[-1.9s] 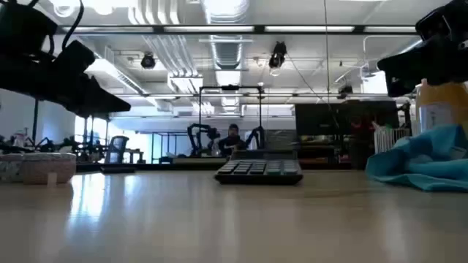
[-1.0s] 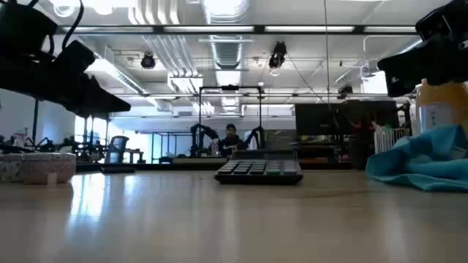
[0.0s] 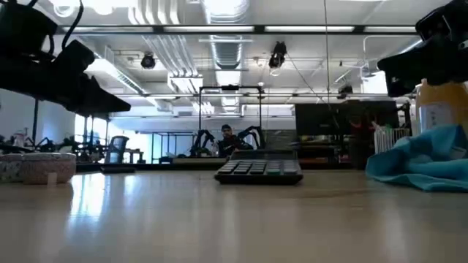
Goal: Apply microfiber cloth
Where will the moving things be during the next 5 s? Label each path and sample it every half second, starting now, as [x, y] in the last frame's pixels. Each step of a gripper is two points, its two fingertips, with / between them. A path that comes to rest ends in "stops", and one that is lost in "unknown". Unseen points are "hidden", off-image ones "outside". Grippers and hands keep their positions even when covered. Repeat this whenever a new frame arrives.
black calculator: [259, 168] [259, 168] [259, 168] [259, 168] [259, 168] [259, 168] [261, 168] [255, 160] [259, 157] [261, 162] [261, 164]
left gripper: [130, 109]/[129, 105] [133, 101]/[130, 98] [129, 103]/[125, 101] [114, 128]/[111, 126] [118, 138]/[115, 137] [124, 142]/[121, 142] [127, 142]/[124, 142] [127, 142]/[124, 142] [128, 139]/[123, 138] [126, 143]/[112, 143] [122, 161]/[107, 161]
right gripper: [378, 64]/[382, 66] [373, 48]/[377, 51] [355, 50]/[358, 53] [327, 75]/[329, 76] [292, 111]/[292, 104] [271, 145]/[266, 137] [259, 159]/[253, 152] [246, 150]/[240, 144] [258, 148]/[253, 141] [265, 140]/[260, 135] [258, 112]/[255, 107]

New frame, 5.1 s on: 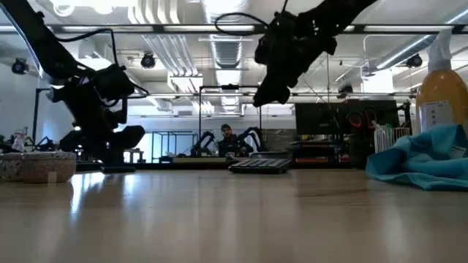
black smartphone: [118, 170] [149, 172] [152, 177] [152, 178] [152, 178] [152, 178] [152, 178] hidden hidden hidden hidden
left gripper: [121, 166]/[106, 165] [148, 165]/[142, 165] [148, 148]/[144, 148] [175, 130]/[174, 126] [220, 110]/[221, 99] [231, 112]/[234, 100] [219, 129]/[223, 121] [206, 168]/[208, 157] [199, 193]/[200, 180] stops
right gripper: [256, 106]/[254, 100] [249, 108]/[247, 104] [243, 138]/[240, 134] [281, 120]/[275, 115] [347, 79]/[335, 75] [380, 54]/[365, 49] [391, 39]/[373, 34] [404, 38]/[386, 34] [416, 40]/[397, 40] [435, 42]/[406, 58] [443, 47]/[408, 60]

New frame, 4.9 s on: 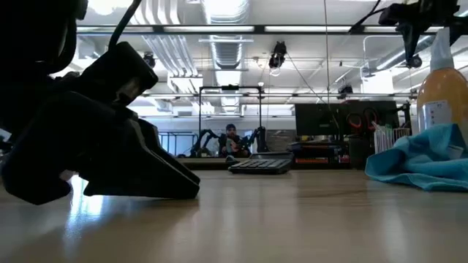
orange spray bottle: [445, 108] [445, 108] [445, 108] [445, 108] [445, 108] [445, 108] [445, 108] [443, 108] [437, 108] stops
blue microfiber cloth: [426, 161] [426, 161] [426, 161] [426, 161] [426, 161] [426, 161] [426, 161] [423, 162] [416, 163] [409, 164] [409, 164]
right gripper: [449, 47]/[409, 64] [420, 49]/[407, 42] [414, 32]/[412, 28] [423, 34]/[418, 31] [430, 24]/[426, 22] [437, 15]/[433, 12] [454, 53]/[447, 48] [460, 75]/[451, 65] [452, 72]/[441, 56] [448, 65]/[438, 49] [437, 39]/[432, 35]

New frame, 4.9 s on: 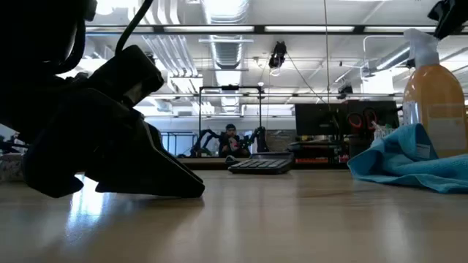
orange spray bottle: [434, 108] [434, 108] [430, 105] [425, 102] [405, 75] [390, 58] [358, 89] [303, 154] stops
blue microfiber cloth: [409, 164] [409, 164] [406, 164] [402, 164] [399, 164] [397, 164] [399, 168] [401, 172] stops
right gripper: [439, 39]/[434, 35] [432, 39]/[425, 34] [430, 43]/[421, 33] [429, 46]/[417, 31] [421, 24]/[410, 13] [414, 15]/[403, 5] [401, 31]/[386, 19] [381, 56]/[361, 46] [347, 60]/[328, 49] [296, 71]/[282, 62] [239, 110]/[229, 102]

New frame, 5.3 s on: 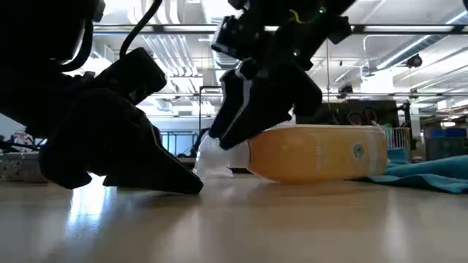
orange spray bottle: [299, 154] [299, 154] [301, 142] [288, 101] [273, 84] [269, 88] [265, 88] [267, 88] [271, 90] stops
left gripper: [202, 188]/[200, 179] [202, 188]/[200, 179] [201, 188]/[199, 179] [195, 185]/[195, 176] [185, 184]/[187, 174] [182, 175]/[187, 163] [182, 161]/[188, 150] [181, 161]/[186, 150] [180, 161]/[185, 150] [173, 135]/[178, 126] [162, 92]/[164, 84]
right gripper: [223, 148]/[211, 136] [215, 172]/[215, 141] [213, 144]/[218, 122] [233, 52]/[233, 44] [250, 5]/[252, 1] [250, 10]/[257, 3] [250, 13]/[258, 5] [249, 15]/[259, 7] [248, 17]/[260, 9] outside outside

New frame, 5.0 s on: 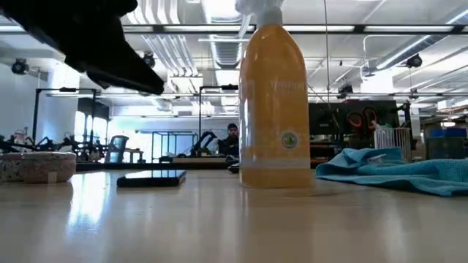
black smartphone: [152, 178] [152, 178] [152, 178] [152, 178] [152, 178] [139, 186] [127, 189] [127, 189] [127, 189] [127, 189] [121, 189]
orange spray bottle: [273, 91] [273, 91] [273, 91] [273, 91] [264, 92] [253, 92] [249, 91] [249, 91] [243, 94] stops
left gripper: [162, 92]/[164, 84] [135, 120]/[138, 113] [174, 134]/[180, 126] [159, 156]/[171, 154] [156, 162]/[166, 164] [157, 174]/[166, 170] [101, 156]/[108, 151] [76, 167]/[111, 148] [75, 180]/[111, 149] [88, 183]/[117, 168] [96, 183]/[135, 169]
right gripper: outside [340, 40]/[337, 37] [342, 90]/[338, 85] [339, 120]/[333, 112] [290, 150]/[282, 143] [278, 152]/[267, 143] [247, 173]/[236, 157] [190, 178]/[189, 155] [190, 183]/[186, 159] [187, 190]/[181, 161] [172, 194]/[161, 161]

